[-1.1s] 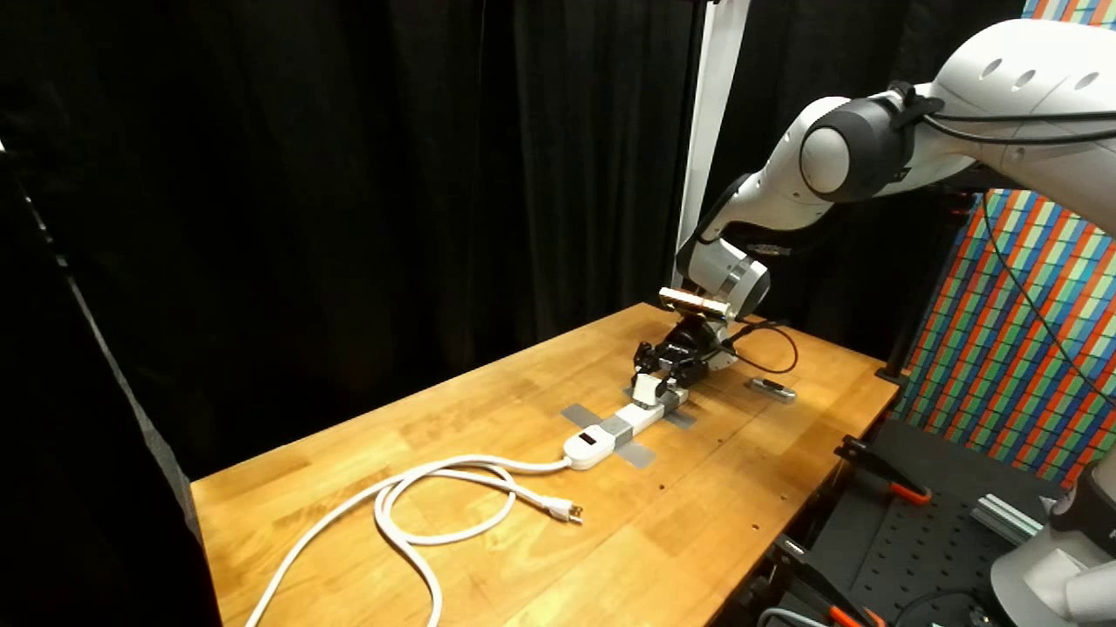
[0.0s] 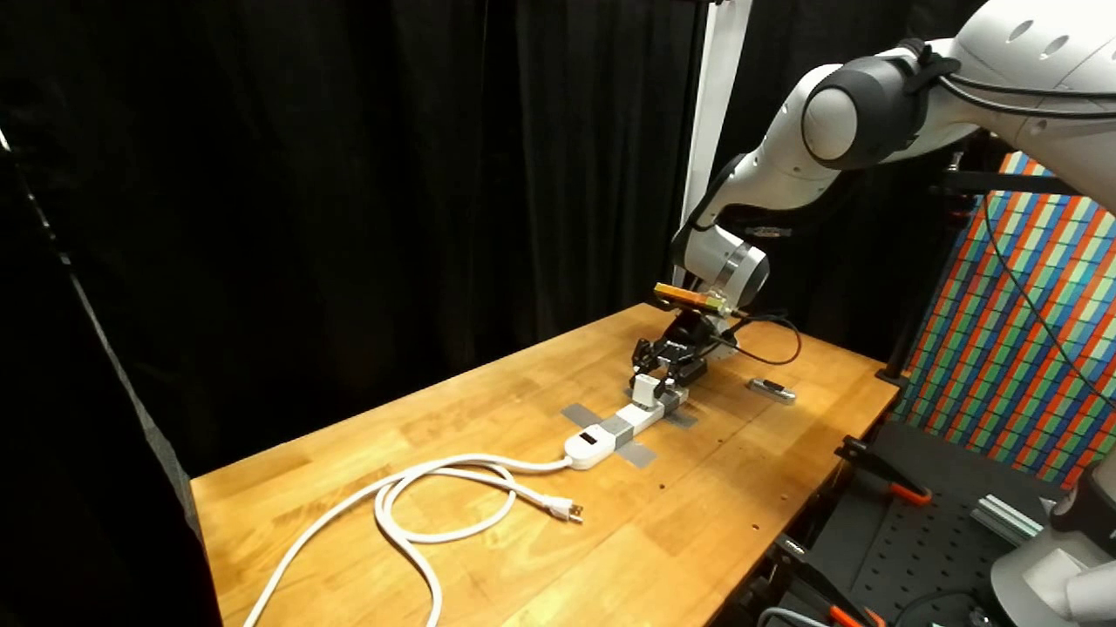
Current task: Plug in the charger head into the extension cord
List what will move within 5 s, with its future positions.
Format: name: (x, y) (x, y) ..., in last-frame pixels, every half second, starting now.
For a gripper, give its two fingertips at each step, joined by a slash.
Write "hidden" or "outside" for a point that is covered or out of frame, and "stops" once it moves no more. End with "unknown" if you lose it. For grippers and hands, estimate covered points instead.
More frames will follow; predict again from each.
gripper: (658, 397)/(636, 389) (658, 398)/(637, 389) (658, 398)/(638, 388) (658, 398)/(638, 388) (658, 398)/(638, 388) (665, 398)/(626, 377) (658, 379)/(620, 352) (677, 357)/(640, 331) (673, 347)/(635, 322) (671, 360)/(627, 339) (651, 342)/(631, 331)

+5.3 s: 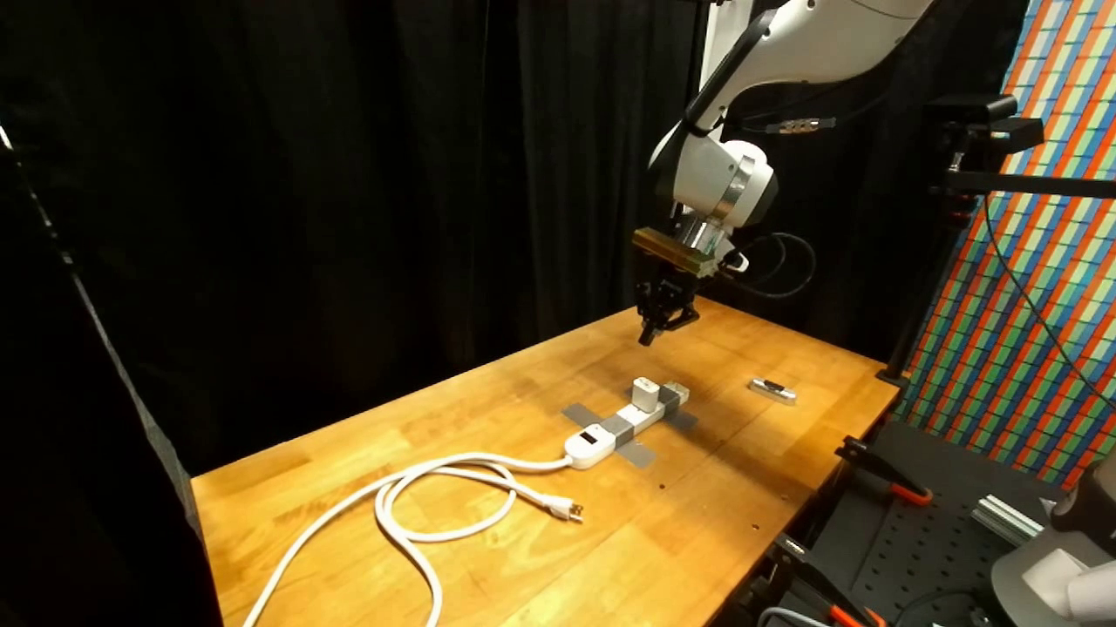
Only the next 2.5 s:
gripper: (646, 346)/(643, 344) (658, 370)/(654, 368) (654, 371)/(650, 369) (656, 378)/(652, 375) stops

